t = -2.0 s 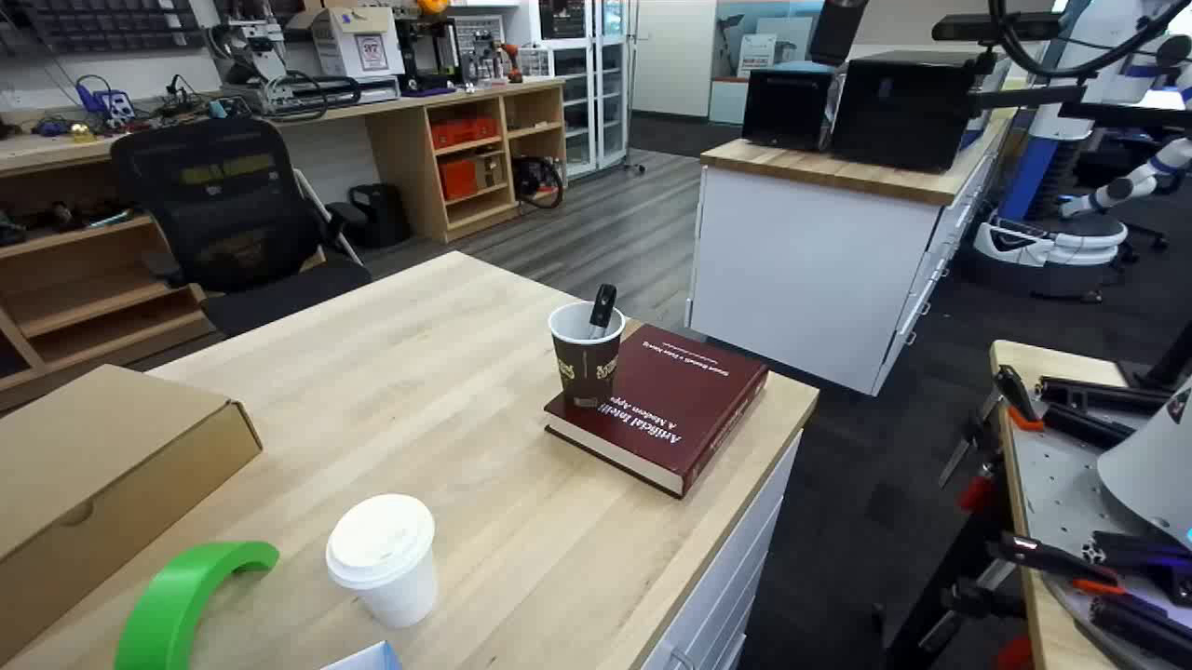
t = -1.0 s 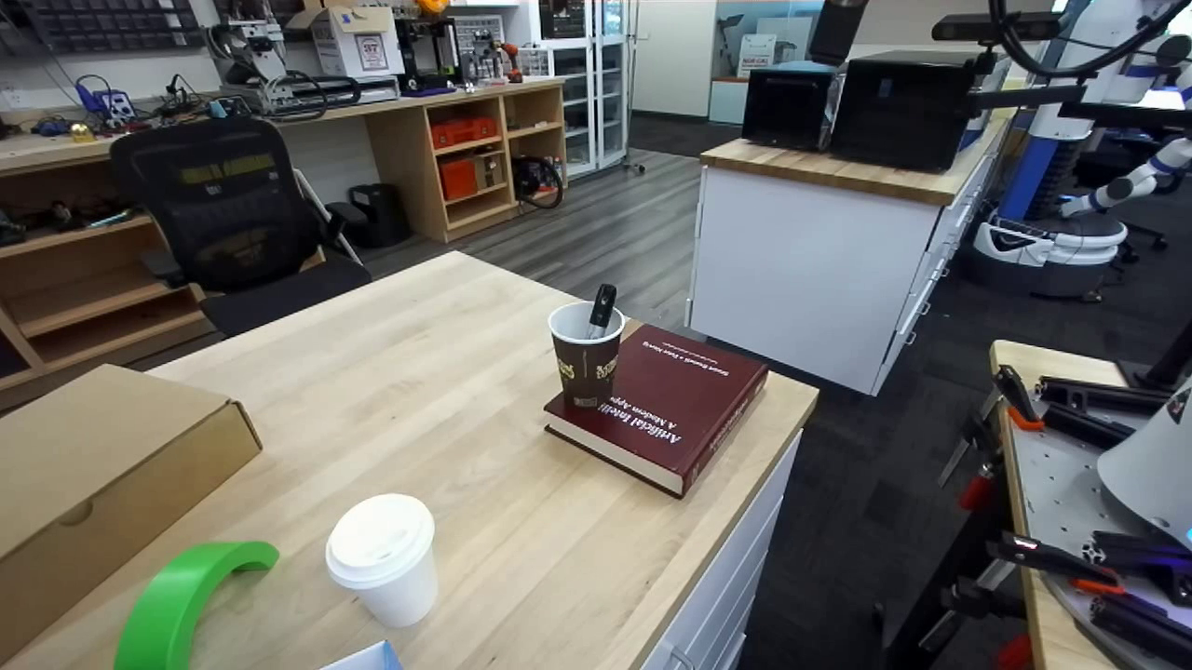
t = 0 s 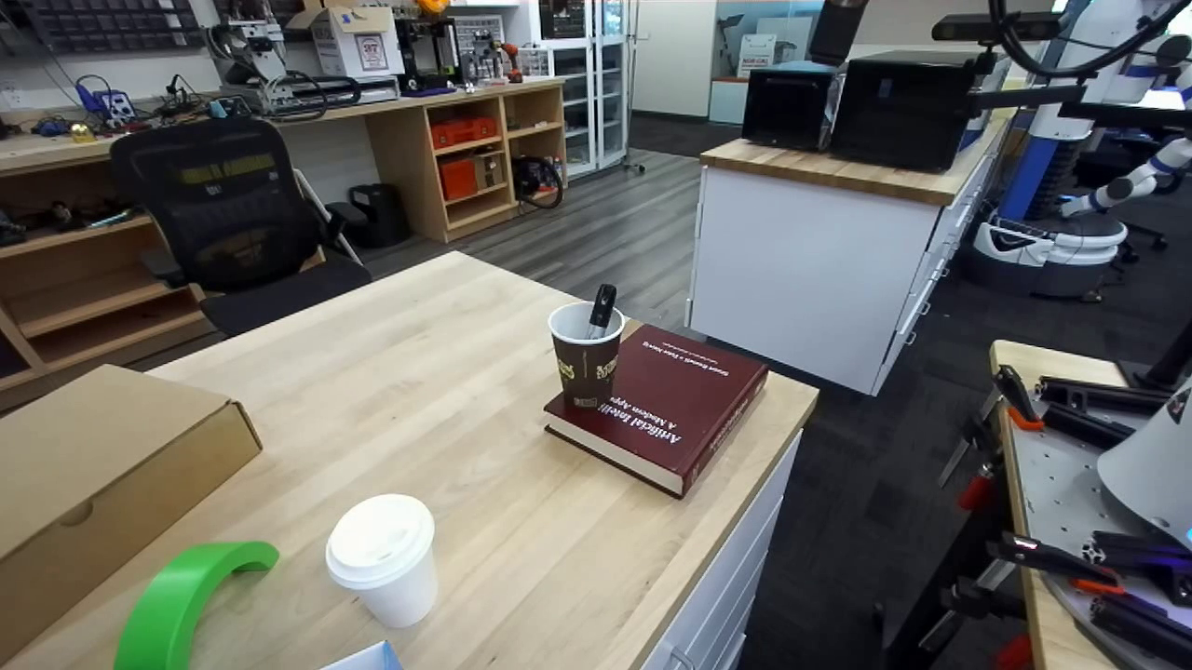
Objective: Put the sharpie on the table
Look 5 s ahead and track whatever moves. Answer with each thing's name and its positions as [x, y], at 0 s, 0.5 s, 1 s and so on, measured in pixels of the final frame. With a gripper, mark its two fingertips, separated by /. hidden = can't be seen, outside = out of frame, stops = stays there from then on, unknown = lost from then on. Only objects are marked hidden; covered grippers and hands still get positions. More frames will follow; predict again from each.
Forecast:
gripper: [823, 60]/[824, 53] [777, 91]/[765, 101] [709, 138]/[686, 159] [671, 155]/[643, 175] [662, 155]/[633, 174] [662, 199]/[632, 220] [650, 231]/[619, 255] [629, 262]/[599, 288] [613, 272]/[583, 298] [605, 279]/[581, 299] [617, 281]/[587, 307]

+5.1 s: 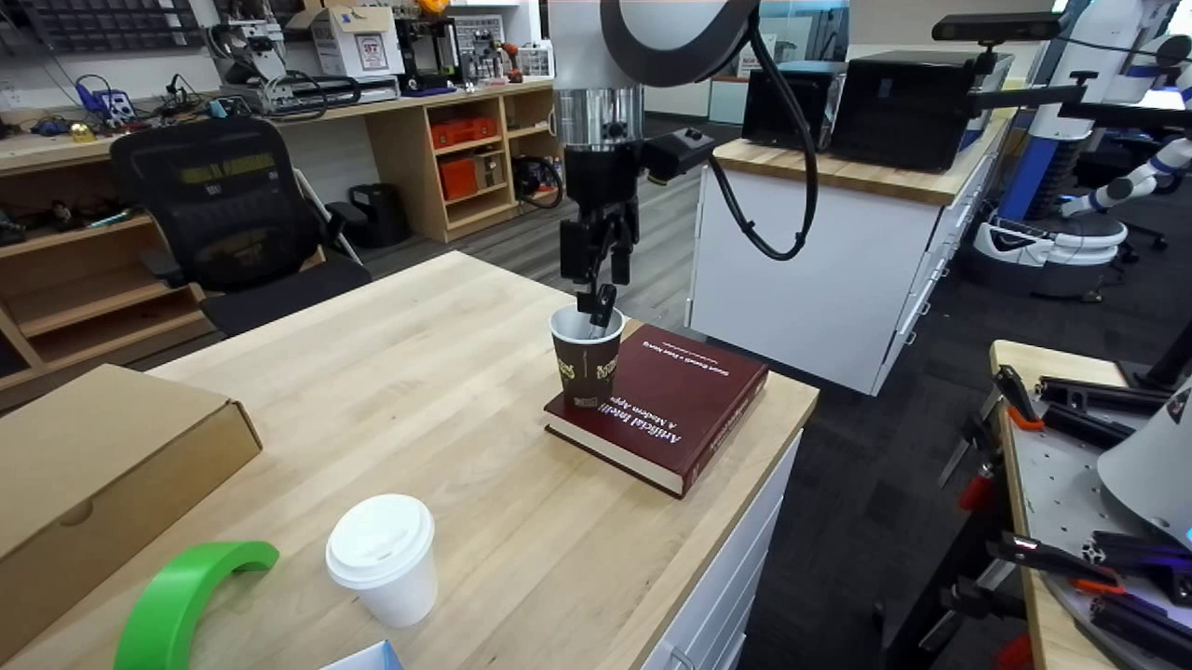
black and gray sharpie marker: [596, 331] [594, 331] [589, 328] [589, 320] [598, 299] [615, 260] [641, 264] [670, 280] [669, 305] [665, 318] [667, 342]
gripper: [619, 283]/[589, 309] [619, 296]/[597, 315] [611, 303]/[602, 311] [615, 300]/[608, 307] [628, 269]/[622, 277] [648, 226]/[640, 233] [672, 217]/[664, 224] [701, 248]/[693, 256] [697, 281]/[689, 290] [691, 294]/[684, 303] [715, 334]/[709, 344]

